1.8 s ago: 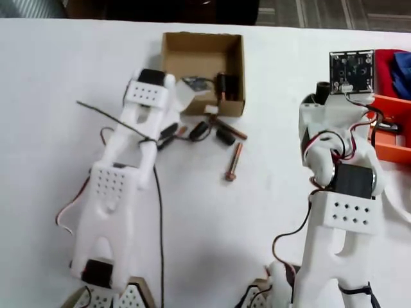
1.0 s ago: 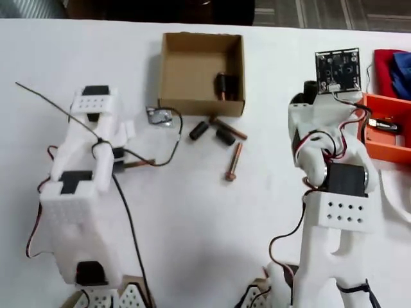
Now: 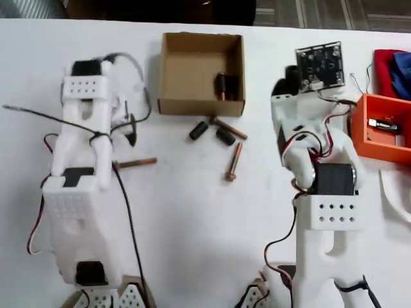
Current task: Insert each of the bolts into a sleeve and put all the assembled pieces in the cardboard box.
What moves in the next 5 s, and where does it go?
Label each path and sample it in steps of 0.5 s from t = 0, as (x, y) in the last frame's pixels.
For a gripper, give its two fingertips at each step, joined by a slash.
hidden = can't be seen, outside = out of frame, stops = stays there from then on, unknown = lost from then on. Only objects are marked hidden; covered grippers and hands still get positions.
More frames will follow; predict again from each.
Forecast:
copper bolt: (137, 163) (137, 163) (137, 160) (136, 157) (134, 158) (131, 158) (131, 160) (132, 161) (132, 160) (132, 158) (133, 135)
black sleeve: (292, 78) (284, 80) stops
left gripper: (110, 142)/(134, 146) (122, 162)/(140, 164) (125, 165)/(140, 160) (127, 164)/(140, 156) (126, 164)/(138, 158) (125, 160)/(134, 161) (126, 155)/(140, 160) (130, 147)/(146, 152) (131, 147)/(145, 152) (131, 148)/(140, 153) (130, 130)/(140, 134)
right gripper: (282, 81)/(301, 80) (274, 83)/(292, 82) stops

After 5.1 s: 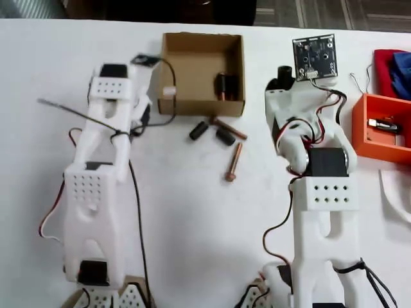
copper bolt: (134, 129) (117, 105) hidden (110, 101) (146, 72) (178, 61) (202, 76) (220, 87) (229, 90) (234, 90) (236, 96)
black sleeve: (284, 77) (286, 74) (280, 74) (268, 82) (251, 100) (242, 112) (246, 115) (246, 118) (240, 119) stops
left gripper: (130, 125)/(140, 129) (101, 96)/(113, 97) (87, 101)/(99, 102) (101, 95)/(114, 96) (134, 62)/(148, 63) (163, 48)/(179, 50) (190, 61)/(206, 66) (211, 71)/(226, 78) (221, 73)/(236, 81) (226, 74)/(241, 81) (228, 81)/(244, 87)
right gripper: (275, 80)/(293, 80) (276, 77)/(295, 76) (270, 77)/(289, 76) (258, 85)/(277, 83) (241, 101)/(259, 99) (233, 112)/(250, 110) (238, 115)/(254, 112) (237, 118)/(253, 115) (232, 119)/(248, 116) stops

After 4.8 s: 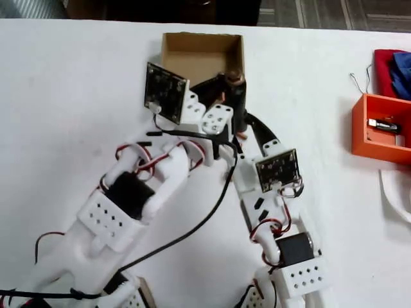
copper bolt: (236, 92) (236, 101) (238, 108) (241, 108) hidden hidden (247, 37) (221, 51) (214, 67) (209, 71) (209, 71)
black sleeve: (240, 119) hidden hidden hidden hidden hidden (247, 35) (221, 49) (214, 64) (209, 67) (209, 67)
left gripper: (228, 76)/(243, 83) (229, 88)/(244, 94) (229, 94)/(246, 99) (227, 88)/(252, 96) (205, 83)/(246, 96) (120, 117)/(153, 124) (77, 155)/(103, 159) (90, 184)/(112, 190) stops
right gripper: (232, 119)/(248, 116) (232, 119)/(248, 116) (234, 118)/(250, 116) (236, 117)/(252, 116) (238, 109)/(255, 107) (244, 65)/(262, 64) (238, 40)/(255, 39) (214, 52)/(229, 50) (207, 67)/(221, 65) (202, 70)/(216, 68) (202, 70)/(216, 68)

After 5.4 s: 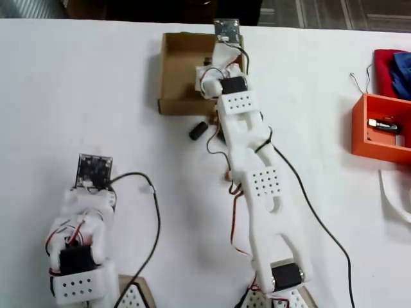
copper bolt: (210, 74) (210, 80) (210, 80) (209, 84) (209, 86) (209, 88) (211, 88) hidden hidden hidden hidden
black sleeve: (209, 71) (209, 76) (209, 76) (209, 80) (208, 82) (208, 84) (209, 84) hidden hidden hidden hidden
right gripper: (202, 73)/(216, 71) (203, 78)/(216, 76) (203, 78)/(216, 76) (202, 82)/(216, 80) (201, 82)/(217, 80) (203, 69)/(222, 67) (214, 66)/(236, 64) (213, 97)/(234, 95) (202, 139)/(221, 136) (194, 142)/(211, 139) (190, 135)/(206, 135)

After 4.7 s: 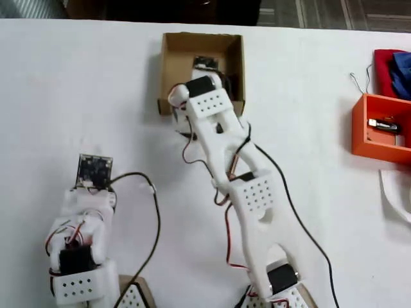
black sleeve: (198, 131) (198, 131) (200, 133) (203, 136) (197, 151) (195, 167) (195, 172) (197, 173) (199, 174) (203, 176) (206, 175)
right gripper: (190, 138)/(207, 135) (191, 133)/(205, 135) (193, 135)/(207, 137) (195, 136)/(208, 139) (190, 153)/(203, 149) (188, 171)/(201, 164) (189, 175)/(201, 168) (191, 177)/(203, 170) (194, 178)/(205, 171) (197, 180)/(209, 173) (200, 179)/(212, 173)

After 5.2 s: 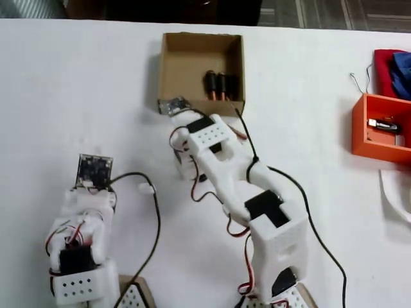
black sleeve: (207, 175) (209, 173) hidden (290, 116) (294, 124) (302, 136) (326, 140) (327, 143) stops
left gripper: (90, 185)/(112, 191) (90, 185)/(112, 191) (90, 185)/(112, 191) (96, 187)/(118, 196) (96, 155)/(117, 163) (88, 102)/(110, 101) (156, 133)/(181, 139) (195, 147)/(217, 152) (214, 154)/(235, 159) (221, 159)/(240, 164) (225, 164)/(243, 169)
right gripper: (202, 179)/(214, 173) (204, 177)/(216, 171) (222, 147)/(236, 141) (262, 123)/(279, 120) (286, 128)/(303, 127) (293, 141)/(311, 141) (316, 144)/(333, 146) (318, 147)/(335, 149) stops

